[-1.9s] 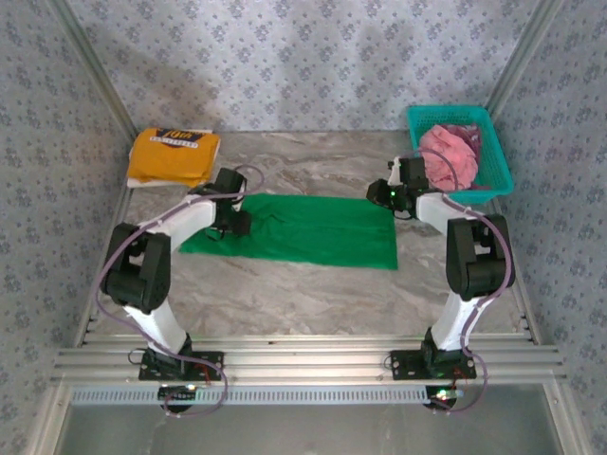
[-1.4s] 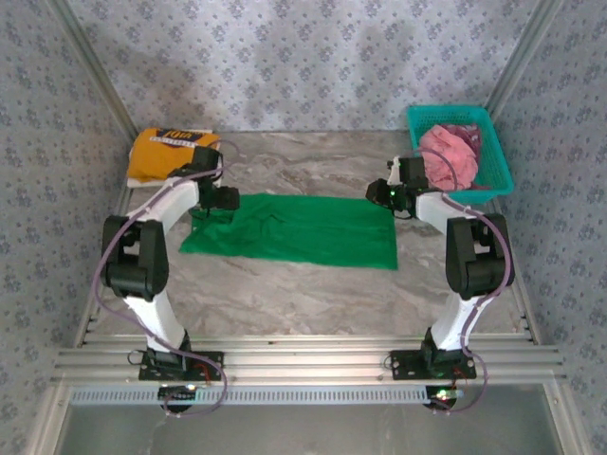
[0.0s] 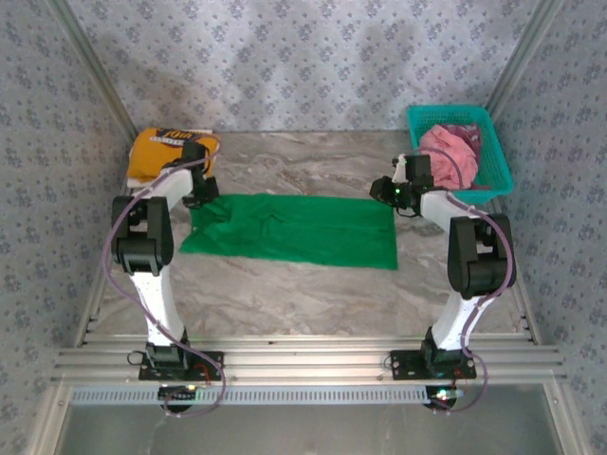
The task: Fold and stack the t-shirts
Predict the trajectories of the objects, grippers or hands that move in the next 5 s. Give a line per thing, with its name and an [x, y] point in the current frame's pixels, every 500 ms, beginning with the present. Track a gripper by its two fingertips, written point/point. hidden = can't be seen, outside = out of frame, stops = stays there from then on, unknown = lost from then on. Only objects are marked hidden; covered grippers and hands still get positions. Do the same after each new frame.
green t-shirt: [293, 229] [285, 226] [285, 226] [286, 227] [292, 232] [297, 238] [297, 238] [298, 237] [320, 228] [325, 226] [325, 226]
robot's left gripper: [205, 199]/[206, 199] [193, 184]/[200, 183] [198, 186]/[203, 184] [220, 217]/[220, 217] [234, 203]/[235, 203] [261, 175]/[261, 175] [232, 193]/[233, 193] [236, 192]/[236, 192] [283, 162]/[284, 162] [249, 128]/[253, 127] [255, 216]/[258, 216]
robot's right gripper: [372, 190]/[376, 192] [373, 192]/[378, 195] [354, 196]/[354, 196] [352, 201]/[352, 201] [363, 212]/[364, 212] [354, 245]/[354, 245] [363, 247]/[364, 247] [369, 213]/[369, 214] [379, 205]/[379, 205] [371, 210]/[371, 210] [352, 237]/[352, 237]

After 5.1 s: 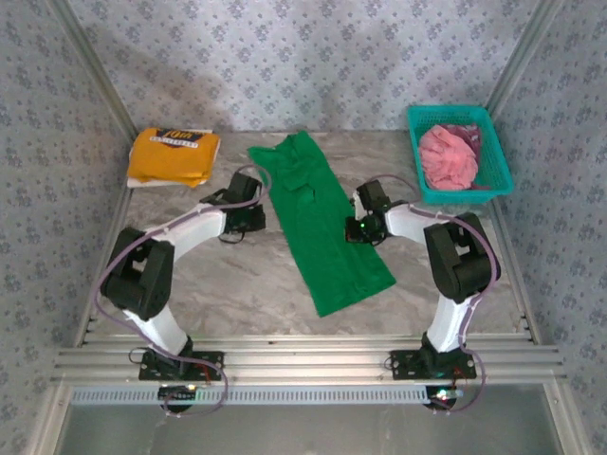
green t-shirt: [325, 226] [298, 231] [294, 232] [299, 231] [300, 229] [304, 220] [308, 211] stops
robot's left gripper: [254, 222]/[257, 221] [217, 246]/[229, 242] [232, 237]/[245, 233] [262, 186]/[262, 186] [258, 178]/[258, 178] [279, 162]/[279, 162] [270, 158]/[270, 158] [239, 143]/[259, 138] [236, 276]/[254, 266] [256, 285]/[266, 278] [268, 282]/[279, 276]
robot's right gripper: [348, 238]/[349, 238] [287, 258]/[287, 258] [327, 250]/[328, 250] [320, 191]/[320, 191] [315, 186]/[315, 186] [325, 179]/[326, 179] [335, 167]/[336, 167] [332, 159]/[343, 163] [349, 262]/[360, 268] [353, 273]/[363, 282] [358, 269]/[366, 277]

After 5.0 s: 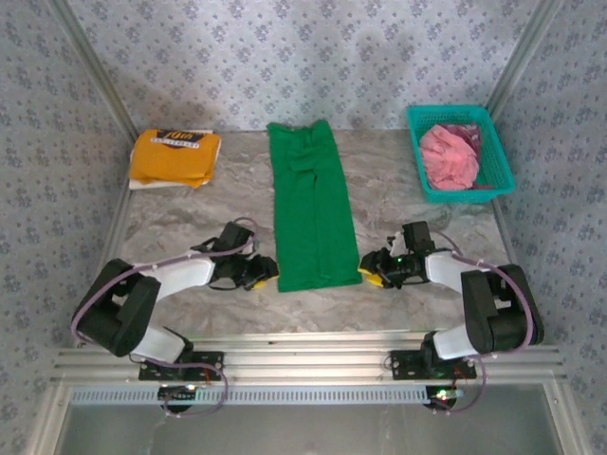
green t-shirt: [312, 209] [312, 209] [312, 209] [312, 209] [311, 208] [309, 208] [306, 205] [302, 206] [299, 207] [299, 194] [298, 190]
robot's left gripper: [266, 282]/[277, 275] [265, 280]/[277, 274] [273, 280]/[283, 274] [286, 285]/[294, 281] [286, 283]/[287, 283] [279, 282]/[279, 282] [273, 279]/[273, 278] [269, 275]/[269, 274] [256, 266]/[256, 266] [263, 220]/[263, 220] [266, 206]/[266, 205]
robot's right gripper: [358, 269]/[366, 277] [358, 269]/[366, 277] [354, 269]/[361, 277] [354, 265]/[361, 272] [353, 268]/[360, 274] [345, 273]/[352, 278] [344, 275]/[345, 275] [337, 265]/[338, 265] [342, 262]/[343, 263] [341, 227]/[342, 227] [336, 204]/[336, 205]

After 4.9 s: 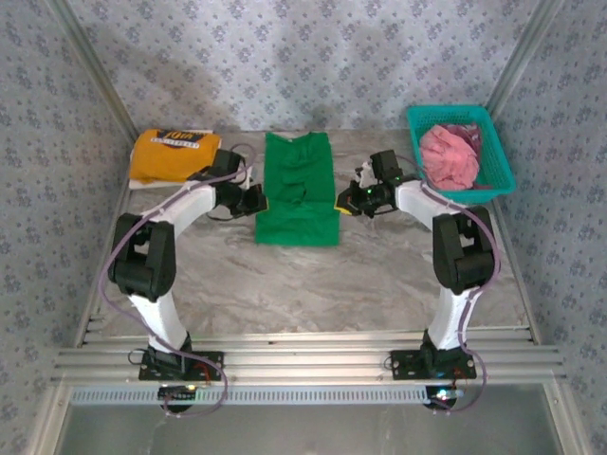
green t-shirt: [298, 191] [299, 186] [299, 186] [299, 185] [300, 185] [300, 185] [301, 186] [299, 185] [295, 195] [293, 208] [290, 191]
robot's left gripper: [265, 208]/[266, 208] [260, 184]/[269, 181] [247, 183]/[265, 178] [249, 238]/[266, 231] [257, 229]/[269, 223] [266, 225]/[267, 225] [266, 224]/[267, 224] [262, 221]/[262, 221] [260, 222]/[260, 222] [253, 250]/[253, 250] [256, 184]/[256, 184]
robot's right gripper: [336, 207]/[336, 207] [334, 180]/[337, 182] [345, 172]/[356, 180] [332, 225]/[344, 234] [331, 224]/[342, 233] [330, 222]/[340, 231] [322, 223]/[329, 231] [329, 228]/[329, 228] [330, 218]/[330, 218] [333, 247]/[333, 248] [324, 183]/[324, 183]

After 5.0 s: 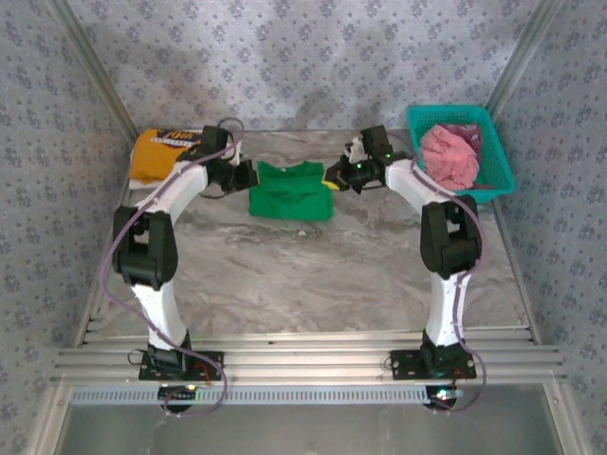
robot's left gripper: [256, 183]/[256, 183] [244, 150]/[260, 145] [263, 172]/[266, 171] [279, 171]/[280, 171] [261, 150]/[261, 150] [247, 188]/[264, 175] [260, 188]/[260, 188] [260, 152]/[261, 152] [268, 198]/[268, 198] [248, 189]/[262, 179] [255, 197]/[276, 185]
robot's right gripper: [324, 182]/[324, 182] [323, 127]/[336, 147] [309, 149]/[309, 150] [299, 188]/[299, 188] [298, 191]/[299, 191] [301, 191]/[301, 191] [303, 193]/[304, 193] [305, 194]/[305, 194] [307, 193]/[307, 193] [311, 197]/[312, 197] [315, 199]/[316, 199]

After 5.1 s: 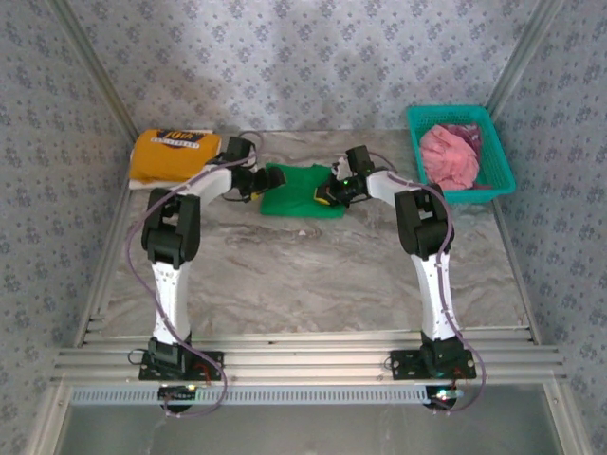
green t-shirt: [303, 191] [303, 191] [303, 191] [304, 191] [307, 190] [275, 171] [246, 149] [227, 144] [204, 148] [180, 151] [174, 152]
robot's left gripper: [261, 195]/[282, 184] [271, 198]/[289, 189] [261, 201]/[281, 195] [265, 211]/[287, 203] [282, 199]/[282, 198] [249, 160]/[251, 160] [234, 135]/[235, 136] [187, 123]/[189, 124] [173, 120]/[175, 121] [146, 153]/[155, 154] [111, 149]/[144, 145]
robot's right gripper: [315, 199]/[316, 199] [315, 199]/[316, 199] [315, 198]/[316, 199] [314, 199]/[315, 199] [313, 198]/[313, 199] [323, 173]/[332, 179] [327, 164]/[337, 172] [324, 166]/[334, 174] [323, 169]/[333, 178] [326, 173]/[336, 182] [330, 170]/[347, 181]

